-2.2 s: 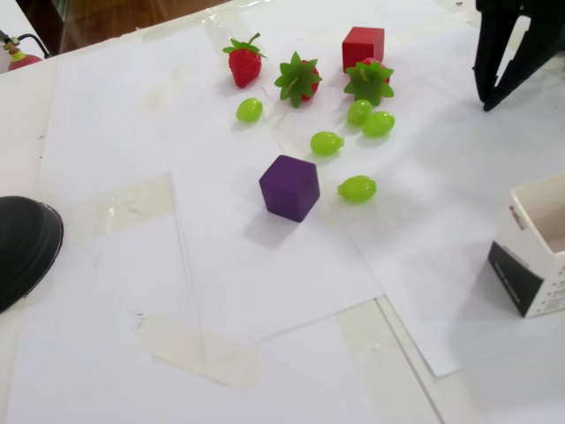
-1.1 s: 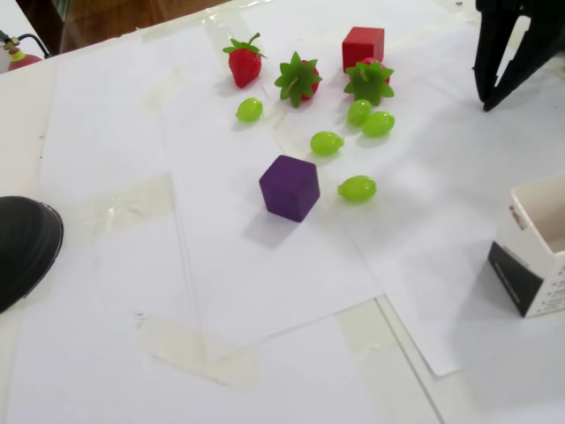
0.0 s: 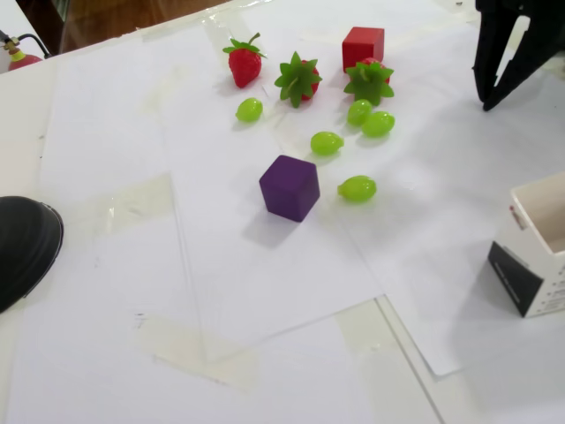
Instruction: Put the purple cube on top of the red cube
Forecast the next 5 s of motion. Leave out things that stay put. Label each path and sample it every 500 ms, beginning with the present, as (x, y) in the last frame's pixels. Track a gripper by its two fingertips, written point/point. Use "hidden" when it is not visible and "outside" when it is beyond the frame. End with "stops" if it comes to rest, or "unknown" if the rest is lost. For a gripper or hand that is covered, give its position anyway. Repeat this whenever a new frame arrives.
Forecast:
black robot gripper: (483, 102)/(486, 110) (469, 62)/(473, 71) (462, 42)/(465, 50) outside (313, 1)/(319, 11) (282, 24)/(289, 36) (294, 160)/(302, 169) (265, 151)/(313, 170) (236, 141)/(325, 171) (228, 159)/(326, 190) (245, 175)/(324, 201)

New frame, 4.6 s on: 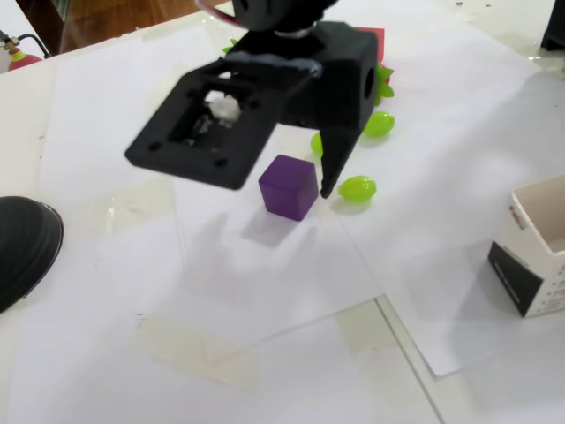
purple cube: (289, 187) (289, 187) (290, 188) (311, 175) hidden hidden (342, 6) (355, 18) stops
black robot gripper: (230, 166)/(325, 196) (248, 177)/(324, 202) (265, 184)/(323, 205) (286, 165)/(336, 188) outside outside outside (337, 19)/(372, 37) (339, 24)/(374, 42) (336, 22)/(374, 41) (326, 4)/(388, 35)

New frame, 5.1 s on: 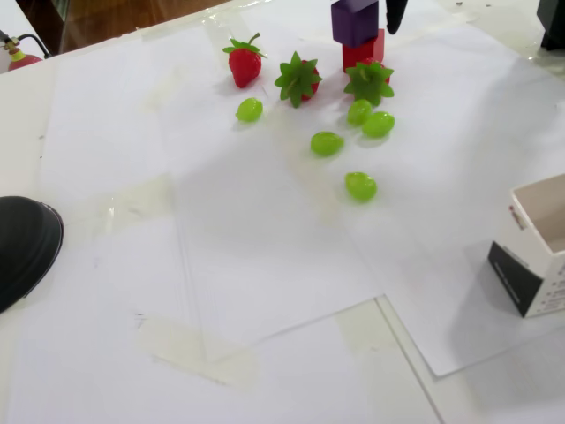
purple cube: (355, 21) (355, 21) (355, 21) (365, 26) (378, 32) (383, 34) stops
red cube: (363, 50) (363, 50) (363, 50) (335, 44) (299, 36) (275, 118) (267, 175) stops

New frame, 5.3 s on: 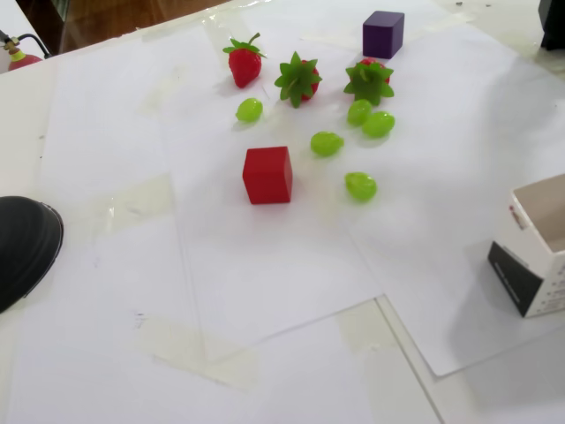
purple cube: (383, 34) (383, 34) (383, 34) (383, 34) (383, 34) (383, 34) (381, 33) (373, 24) (360, 18) (328, 25) (295, 32)
black robot gripper: outside outside outside (339, 9)/(410, 22) (344, 22)/(413, 37) (349, 34)/(412, 48) (361, 42)/(403, 49) (353, 34)/(391, 41) (339, 29)/(376, 36) (304, 35)/(343, 48) (270, 41)/(310, 60)

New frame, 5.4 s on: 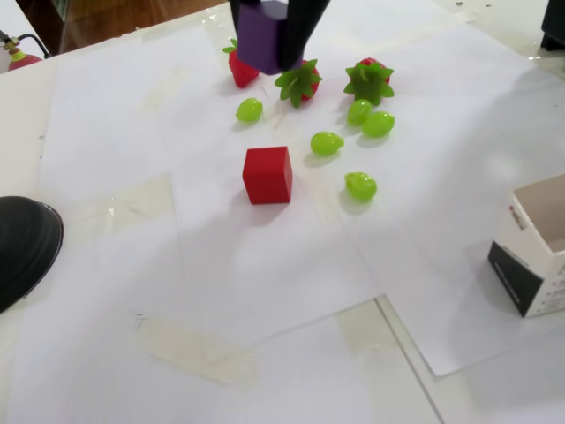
purple cube: (269, 37) (279, 63) (274, 100) (260, 112) (250, 125) (250, 142) stops
black robot gripper: (242, 46)/(284, 70) (249, 70)/(296, 94) (244, 103)/(292, 129) (230, 114)/(278, 140) (219, 124)/(265, 150) (205, 125)/(260, 155) (177, 94)/(274, 153) (226, 67)/(323, 124) outside outside outside

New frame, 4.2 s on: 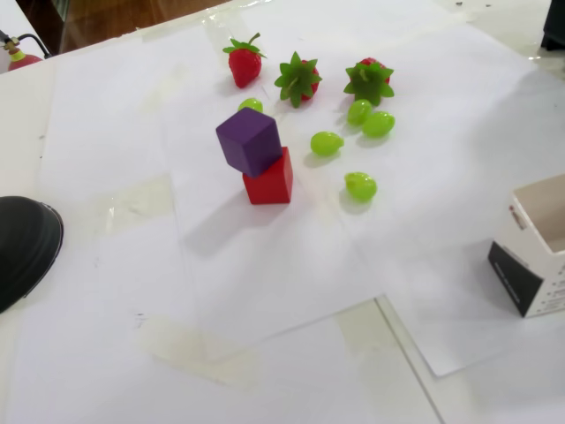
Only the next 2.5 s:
black robot gripper: outside outside outside (484, 64)/(487, 72) (482, 79)/(485, 88) (480, 95)/(483, 103)

